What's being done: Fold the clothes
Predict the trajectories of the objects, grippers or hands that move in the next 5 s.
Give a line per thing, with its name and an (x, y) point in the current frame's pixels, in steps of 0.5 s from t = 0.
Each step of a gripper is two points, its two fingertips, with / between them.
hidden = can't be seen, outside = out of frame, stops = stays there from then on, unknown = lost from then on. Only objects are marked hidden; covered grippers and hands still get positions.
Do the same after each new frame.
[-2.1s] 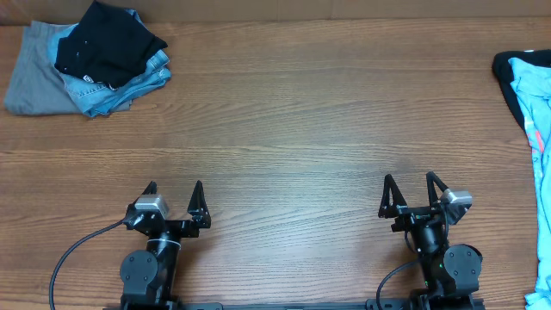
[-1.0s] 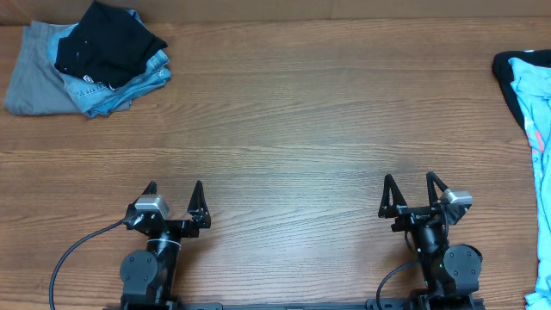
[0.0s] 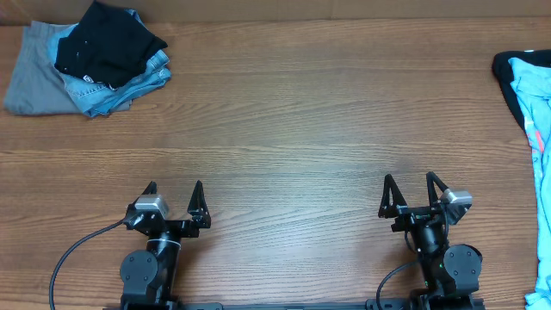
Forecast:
robot's right gripper: (387, 177)/(428, 174) (387, 177)/(428, 174) (374, 184)/(395, 179) (394, 186)/(406, 167) (445, 73)/(486, 91) (521, 65)/outside (545, 89)/outside outside outside outside outside

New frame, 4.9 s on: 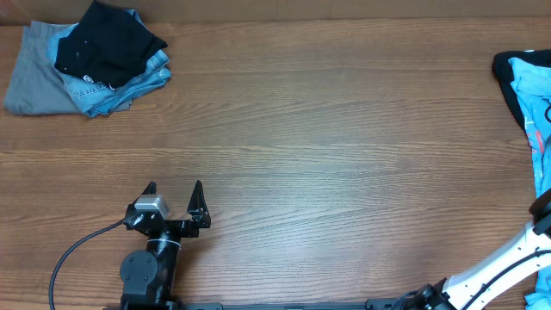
light blue printed T-shirt: (540, 142) (540, 142) (538, 143) (497, 134) (358, 84) (321, 89) (283, 94) (275, 95) stops
robot's left gripper: (155, 183)/(198, 181) (155, 183)/(198, 181) (155, 183)/(198, 181) (155, 183)/(198, 181) (155, 183)/(198, 181) (155, 183)/(198, 181) (155, 183)/(198, 181) (176, 178)/(214, 185) (161, 157)/(205, 172) (188, 162)/(228, 160) (179, 141)/(219, 132)
robot's right gripper: outside outside outside (424, 35)/(425, 35) (217, 87)/(222, 86) (255, 79)/(292, 83) (376, 85)/(416, 106) (368, 124)/(405, 144) (365, 122)/(401, 142) (364, 126)/(400, 147) (364, 126)/(400, 147)

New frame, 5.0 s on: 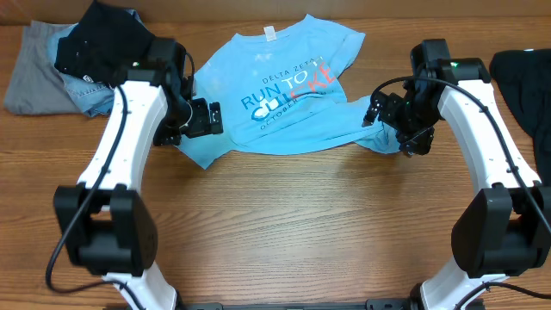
light blue printed T-shirt: (275, 95) (275, 95) (275, 95) (275, 95) (275, 95) (275, 95) (275, 95) (275, 95) (275, 95) (275, 95) (280, 105)
robot's left gripper: (179, 141)/(219, 132) (187, 155)/(218, 148) (189, 155)/(216, 149) (188, 155)/(215, 150) (187, 162)/(216, 157) (201, 163)/(202, 163) (201, 163)/(201, 163) (201, 163)/(201, 163) (201, 163)/(202, 163) (201, 163)/(201, 163) (199, 177)/(199, 177)
robot's right gripper: (364, 126)/(400, 147) (364, 126)/(400, 147) (364, 129)/(400, 150) (364, 129)/(400, 150) (364, 129)/(401, 150) (366, 127)/(402, 146) (365, 124)/(398, 141) (371, 128)/(397, 142) (373, 136)/(393, 147) (382, 143)/(382, 143) (399, 146)/(399, 146)

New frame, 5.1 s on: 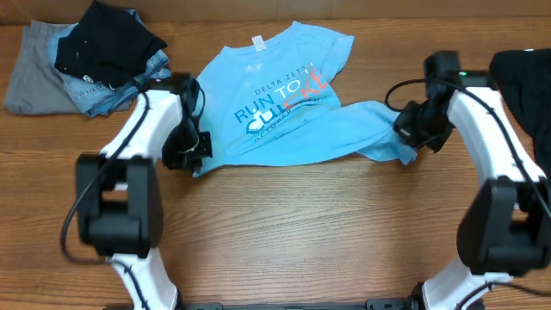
light blue printed T-shirt: (281, 108) (286, 118) (327, 155) (304, 153) (290, 148) (297, 152) (294, 159) stops
robot's left gripper: (197, 172)/(197, 172) (178, 155)/(178, 155) (130, 150)/(130, 150) (56, 168)/(57, 168) (119, 33)/(120, 33) (167, 67)/(199, 61) (166, 88)/(208, 81) (171, 76)/(222, 67) (215, 152)/(271, 164) (227, 226)/(275, 236) (235, 261)/(276, 270)
robot's right gripper: (404, 142)/(404, 142) (429, 125)/(429, 125) (488, 121)/(488, 121) (549, 129)/(549, 129) (480, 33)/(480, 33) (411, 44)/(436, 65) (404, 67)/(439, 93) (430, 66)/(472, 99) (433, 72)/(479, 102) (474, 71)/(516, 107) (472, 83)/(510, 120)

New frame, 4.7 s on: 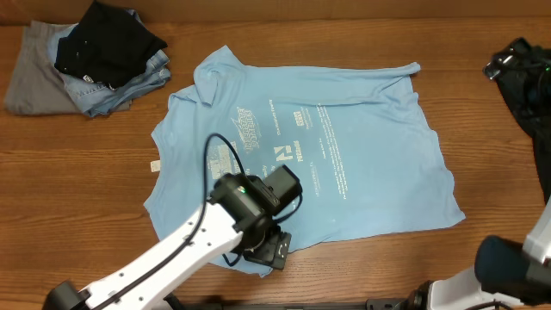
light blue printed T-shirt: (294, 159) (294, 159) (294, 159) (294, 160) (294, 160) (294, 160) (294, 160) (294, 160) (291, 161) (289, 155) (282, 145)
robot's left gripper: (229, 247)/(274, 258) (242, 259)/(280, 269) (240, 262)/(274, 271) (251, 270)/(252, 270) (250, 258)/(254, 259) (250, 257)/(250, 258) (248, 259)/(249, 259) (246, 260)/(247, 260) (239, 266)/(240, 266) (240, 261)/(240, 261) (237, 212)/(238, 212)
robot's right gripper: (487, 74)/(526, 113) (465, 91)/(502, 125) (455, 104)/(490, 137) (449, 118)/(485, 151) (434, 154)/(469, 183) (435, 173)/(469, 208) (416, 206)/(438, 239) (410, 218)/(423, 243) (415, 231)/(416, 233) (422, 216)/(422, 216) (419, 182)/(419, 182)

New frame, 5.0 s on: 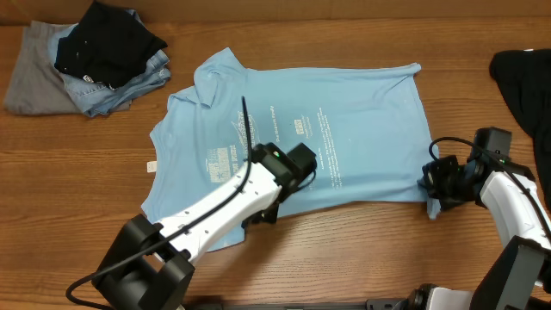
robot's left gripper: (237, 212)/(238, 212) (229, 186)/(230, 186) (215, 168)/(232, 168) (186, 176)/(228, 179) (195, 180)/(238, 182) (195, 180)/(238, 182) (196, 180)/(239, 182) (198, 180)/(240, 182) (216, 190)/(253, 196) (218, 196)/(255, 200) (215, 205)/(247, 208)
robot's right gripper: (419, 182)/(419, 182) (396, 152)/(396, 152) (394, 147)/(399, 154) (409, 139)/(427, 167) (399, 154)/(415, 177) (400, 156)/(410, 170) (412, 134)/(416, 138) (417, 116)/(446, 144) (397, 108)/(428, 135) (391, 108)/(422, 135) (392, 112)/(424, 138)

